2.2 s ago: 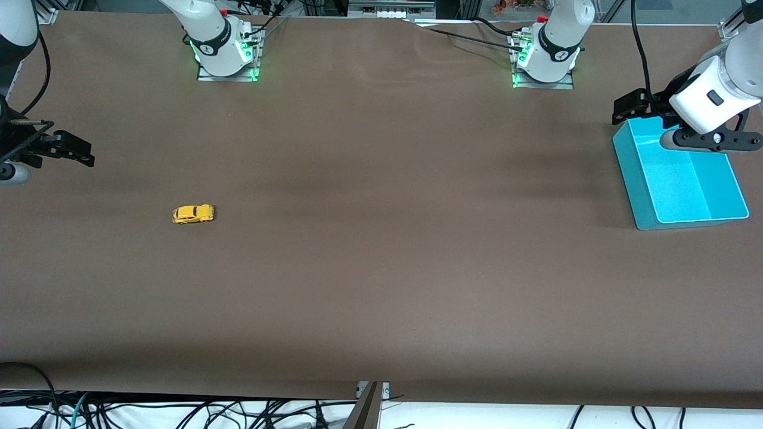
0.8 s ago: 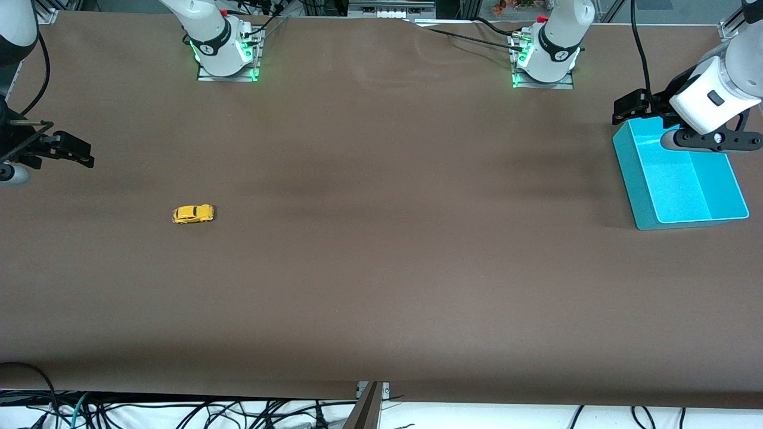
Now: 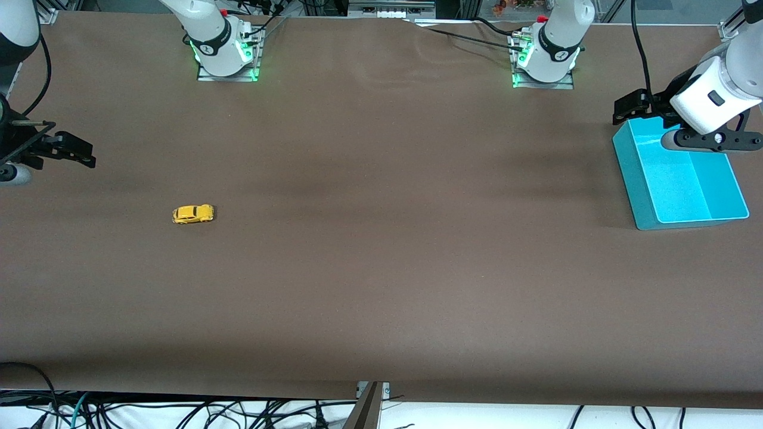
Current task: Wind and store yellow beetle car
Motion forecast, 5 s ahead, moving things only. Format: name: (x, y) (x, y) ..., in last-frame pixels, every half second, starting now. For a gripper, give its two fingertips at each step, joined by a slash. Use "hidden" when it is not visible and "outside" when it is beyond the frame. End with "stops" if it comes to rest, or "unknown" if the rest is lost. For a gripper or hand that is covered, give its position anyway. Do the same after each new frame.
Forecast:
robot's right gripper: (44, 165)/(92, 163) (89, 172)/(133, 166) (117, 191)/(152, 167) (161, 238)/(174, 204) (184, 244)/(190, 212) (186, 236)/(189, 205) (180, 231)/(181, 201) (181, 228)/(183, 199) (185, 221)/(185, 204) (185, 218)/(186, 206) (201, 218)/(202, 206)

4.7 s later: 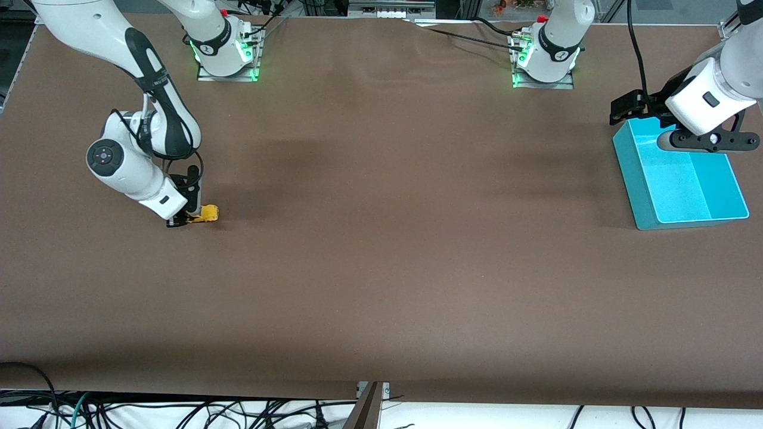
yellow beetle toy car: (198, 214) (184, 215) (169, 215) (155, 216) (154, 216) (159, 215) (232, 213) (366, 211) (493, 208) (568, 207) (609, 206)
robot's right gripper: (190, 218)/(191, 206) (202, 218)/(202, 206) (174, 219)/(176, 208) (144, 219)/(146, 208) (144, 220)/(146, 208) (148, 226)/(151, 206) (133, 240)/(135, 210) (120, 244)/(127, 212) (93, 237)/(115, 203) (92, 217)/(128, 194) (115, 202)/(156, 190)

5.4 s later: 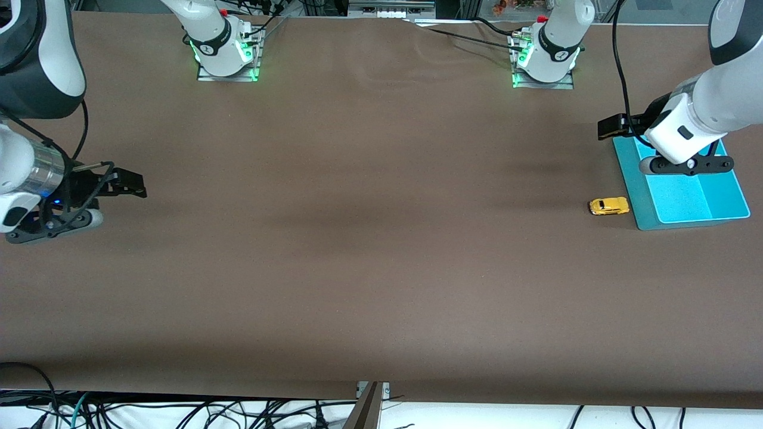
yellow beetle toy car: (609, 206) (609, 206) (609, 206) (609, 206) (609, 206) (609, 206) (609, 206) (611, 205) (623, 198) (650, 169) (665, 144)
robot's left gripper: (602, 134)/(646, 133) (602, 158)/(644, 159) (588, 171)/(622, 183) (596, 172)/(619, 198) (599, 187)/(607, 217) (605, 188)/(611, 217) (611, 188)/(617, 215) (611, 197)/(614, 211) (630, 190)/(633, 205) (664, 164)/(664, 180) (671, 133)/(669, 147)
robot's right gripper: (99, 204)/(142, 193) (49, 206)/(100, 198) (42, 173)/(94, 167) (58, 171)/(106, 168) stops

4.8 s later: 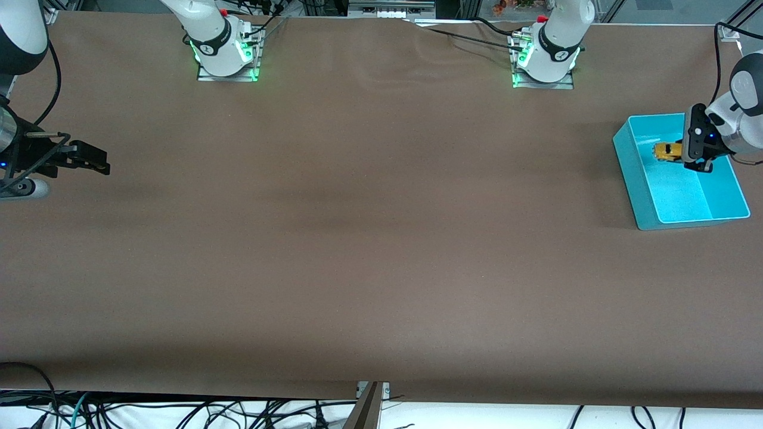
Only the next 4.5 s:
yellow beetle toy car: (672, 151) (658, 136) (655, 140) (652, 144) (651, 144) (651, 144) hidden hidden hidden (651, 144)
robot's left gripper: (679, 144)/(678, 159) (663, 130)/(663, 143) (656, 133)/(656, 149) (662, 125)/(663, 154) (689, 112)/(700, 143) (672, 134)/(700, 163) (603, 144)/(643, 160) (609, 158)/(656, 168) (614, 144)/(659, 142) (611, 134)/(655, 132)

